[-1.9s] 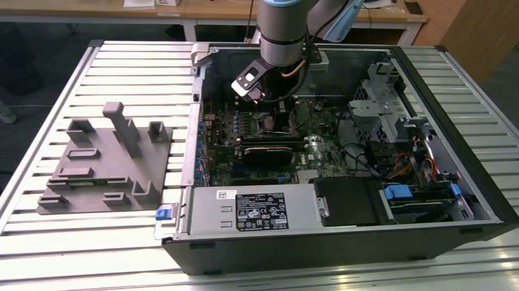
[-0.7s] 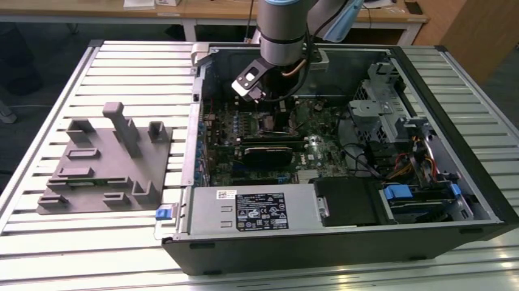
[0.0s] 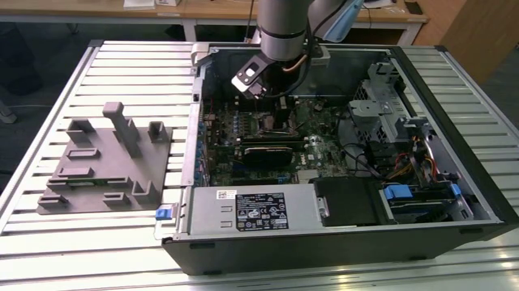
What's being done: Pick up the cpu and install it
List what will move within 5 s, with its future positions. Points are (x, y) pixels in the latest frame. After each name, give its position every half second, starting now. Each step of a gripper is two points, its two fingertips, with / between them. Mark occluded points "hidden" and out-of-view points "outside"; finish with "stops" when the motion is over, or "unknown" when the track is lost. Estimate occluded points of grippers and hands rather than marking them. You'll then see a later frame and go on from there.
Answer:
gripper: (278, 131)/(275, 115) (277, 128)/(275, 117) (277, 124)/(276, 119) (277, 120)/(277, 120) (277, 119)/(277, 119) (277, 118)/(277, 118) stops

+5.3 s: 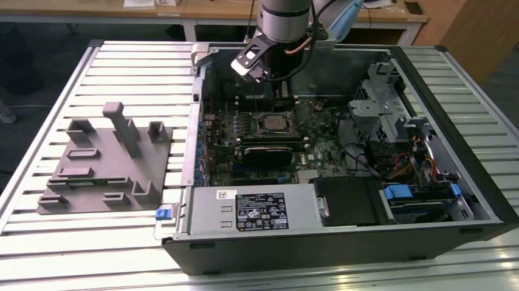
gripper: (278, 113)/(278, 113) (278, 112)/(278, 112) (278, 111)/(278, 111) (278, 109)/(278, 109) (278, 109)/(278, 109) (279, 105)/(279, 105) (280, 107)/(279, 107) (281, 108)/(281, 108) (285, 108)/(285, 108) (291, 108)/(291, 108) (295, 108)/(295, 108)

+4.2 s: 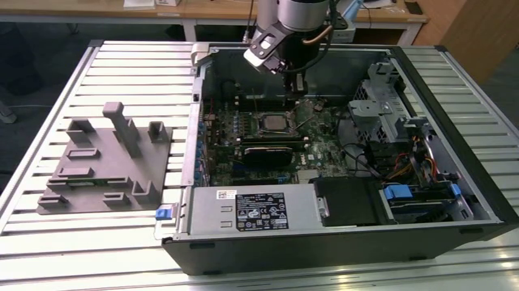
gripper: (288, 108)/(288, 108) (293, 108)/(293, 108) (296, 108)/(296, 108) (297, 107)/(297, 107) (300, 107)/(300, 106) (305, 107)/(305, 106) (308, 107)/(308, 107) (309, 107)/(309, 107) (311, 107)/(311, 107) stops

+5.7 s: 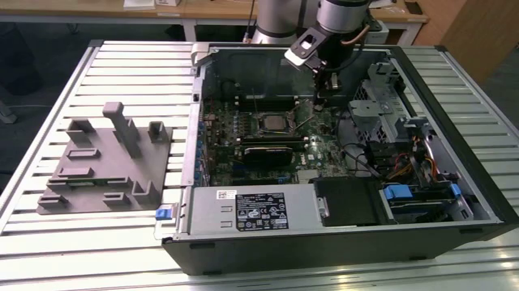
metal CPU socket retention plate: (304, 112) (304, 112) (304, 112) (304, 112) (304, 112) (303, 112) (302, 112) (296, 111) (289, 114) (278, 121) (276, 122)
gripper: (317, 106)/(317, 105) (317, 107)/(317, 107) (317, 109)/(317, 108) (318, 106)/(318, 106) (319, 107)/(319, 106) (318, 109)/(318, 109) (315, 109)/(315, 109) (309, 108)/(309, 108) (304, 107)/(304, 107) (299, 107)/(299, 107) (294, 108)/(294, 108)

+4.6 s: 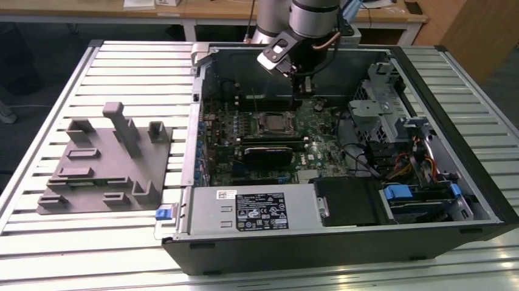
gripper: (297, 107)/(297, 107) (293, 108)/(293, 108) (289, 109)/(289, 108) (284, 110)/(284, 110) (277, 112)/(277, 111) (273, 114)/(272, 114) (270, 116)/(270, 116) (267, 119)/(267, 119) (266, 121)/(266, 121) stops

